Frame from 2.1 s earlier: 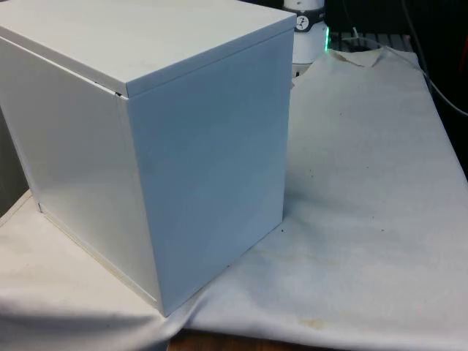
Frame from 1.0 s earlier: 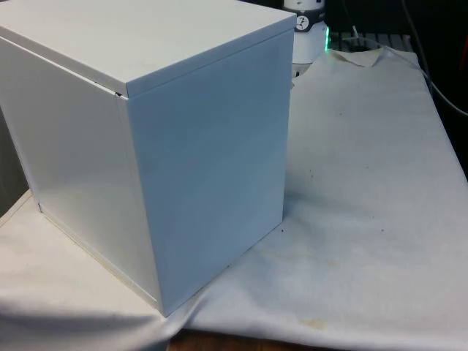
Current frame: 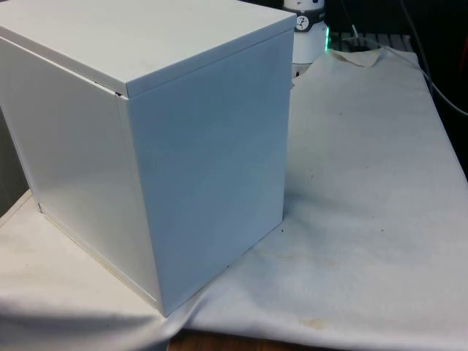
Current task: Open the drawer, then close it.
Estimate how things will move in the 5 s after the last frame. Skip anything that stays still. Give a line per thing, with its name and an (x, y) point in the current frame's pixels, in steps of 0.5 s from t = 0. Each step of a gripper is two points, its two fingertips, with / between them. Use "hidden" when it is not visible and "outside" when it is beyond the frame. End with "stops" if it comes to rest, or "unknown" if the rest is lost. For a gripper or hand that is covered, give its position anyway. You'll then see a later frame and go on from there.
robot gripper: outside outside (263, 2)/(296, 7) (254, 8)/(285, 15) (246, 14)/(278, 21) (241, 18)/(272, 27) (240, 23)/(271, 32) (243, 28)/(274, 36) (245, 30)/(276, 39) (240, 29)/(272, 38) (235, 28)/(267, 36)

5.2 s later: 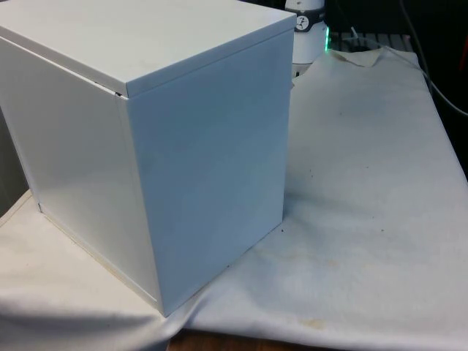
robot gripper: (233, 27)/(265, 36) (224, 22)/(256, 31) (227, 22)/(258, 31) (228, 23)/(260, 32) (219, 21)/(251, 30) (212, 19)/(243, 28) (205, 18)/(236, 26) (205, 18)/(234, 26) (205, 18)/(232, 25) (207, 18)/(230, 24) (212, 19)/(227, 23)

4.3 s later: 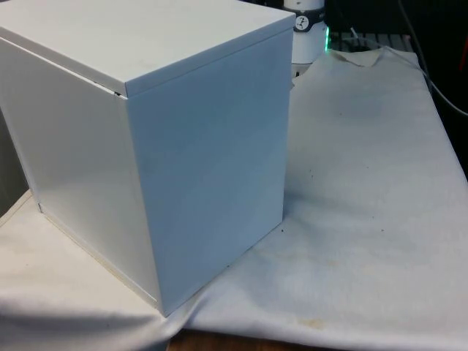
white drawer: hidden hidden hidden hidden hidden (170, 39) (173, 38) (176, 38) (183, 38) (186, 39) (186, 34)
robot gripper: (205, 18)/(231, 25) (210, 18)/(228, 24) (215, 19)/(225, 22) (217, 20)/(224, 22) (219, 18)/(226, 20) (223, 16)/(229, 18) (225, 15)/(231, 17) (228, 15)/(234, 18) (233, 17)/(239, 20) (235, 18)/(242, 20) (235, 13)/(242, 15)

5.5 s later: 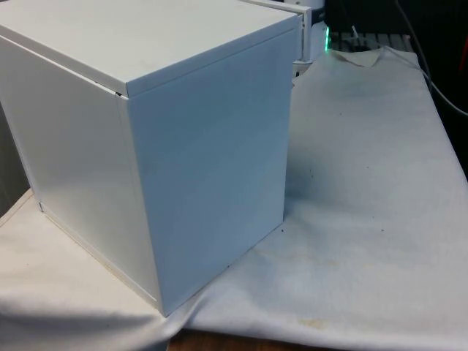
white drawer: (189, 32) (196, 33) (201, 33) (204, 31) (209, 29) (218, 29) (221, 29) (222, 28) (231, 26) (243, 23) (253, 22)
robot gripper: (237, 10)/(244, 12) (242, 13)/(249, 15) (247, 13)/(253, 15) (249, 10)/(256, 12) (253, 8)/(260, 10) (260, 8)/(266, 11) (263, 9)/(270, 11) (264, 8)/(271, 11) (271, 6)/(277, 9) (280, 4)/(287, 7) (288, 4)/(294, 7)

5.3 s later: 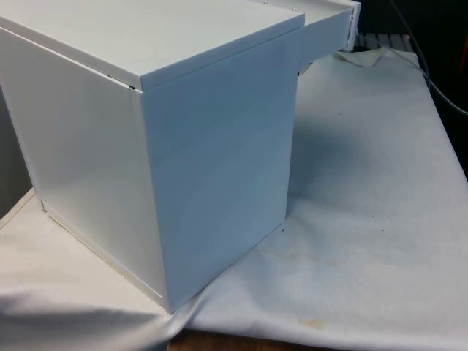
white drawer: (259, 21) (256, 30) (254, 36) (254, 36) (254, 36) (254, 36) (254, 36) (254, 36) (248, 36) (231, 35) (214, 34)
robot gripper: (292, 4)/(299, 7) (282, 19)/(301, 22) (279, 29)/(305, 34) (289, 34)/(314, 39) (293, 31)/(316, 36) (289, 36)/(312, 41) (282, 36)/(306, 41) (275, 34)/(300, 39) (267, 30)/(292, 35) (256, 24)/(281, 29) (244, 18)/(269, 24)

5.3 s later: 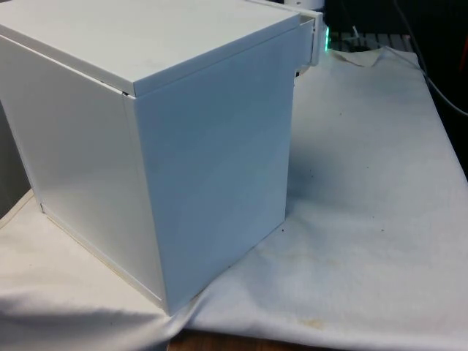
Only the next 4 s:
white drawer: (203, 34) (184, 38) hidden hidden hidden hidden hidden hidden hidden
robot gripper: (238, 15)/(263, 20) (224, 17)/(249, 23) (212, 18)/(237, 24) (208, 18)/(233, 24) (207, 18)/(232, 24) (206, 18)/(231, 24) (206, 17)/(231, 23) stops

